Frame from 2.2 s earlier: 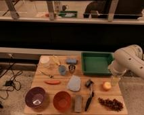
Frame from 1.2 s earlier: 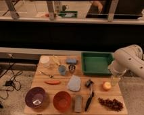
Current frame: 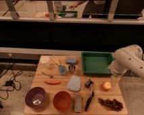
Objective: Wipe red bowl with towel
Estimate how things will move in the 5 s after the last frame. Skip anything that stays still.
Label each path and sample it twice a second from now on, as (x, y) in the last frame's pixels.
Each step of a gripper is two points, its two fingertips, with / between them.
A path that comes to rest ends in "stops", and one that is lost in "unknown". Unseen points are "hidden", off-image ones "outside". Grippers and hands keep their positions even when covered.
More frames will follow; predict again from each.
robot's right gripper: (113, 84)/(109, 68) (113, 84)/(109, 68) (113, 84)/(109, 68) (113, 84)/(109, 68) (113, 84)/(109, 68) (103, 82)/(99, 67) (95, 82)/(93, 68) (95, 82)/(92, 68) (90, 88)/(86, 75) (82, 89)/(77, 75) (82, 89)/(78, 75)

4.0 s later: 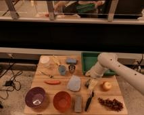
light blue-grey towel: (74, 84) (74, 84) (74, 84) (74, 84) (74, 84) (74, 84) (74, 84) (74, 85) (76, 89) (76, 89) (73, 90)
robot's right gripper: (90, 88)/(86, 75) (82, 89)/(77, 75) (82, 89)/(78, 75) (79, 89)/(74, 76) (77, 88)/(71, 76) (78, 88)/(73, 76) (78, 88)/(73, 77) (78, 87)/(73, 79) (76, 84)/(75, 82) (76, 84)/(75, 83) (74, 84)/(73, 83)

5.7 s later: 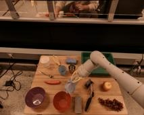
light blue-grey towel: (70, 87) (70, 92) (70, 97) (70, 101) (70, 105) (67, 107) (63, 109) (62, 108) (62, 106) (63, 104) (62, 103)
robot's right gripper: (72, 81)/(72, 80) (71, 84)/(70, 83) (71, 90)/(70, 89) (70, 95)/(69, 94) (70, 99)/(69, 97) (68, 100)/(67, 99) (64, 101)/(62, 100) (59, 102)/(57, 101) (60, 99)/(59, 98) (62, 96)/(61, 95) (61, 95)/(60, 94)

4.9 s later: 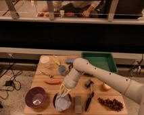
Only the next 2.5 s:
light blue-grey towel: (63, 103) (59, 103) (58, 104) (59, 105) (61, 104) (62, 104)
robot's right gripper: (62, 95)/(61, 94) (58, 97)/(57, 96) (56, 99)/(55, 98) (59, 97)/(58, 96) (61, 100)/(60, 98) (64, 96)/(62, 95)

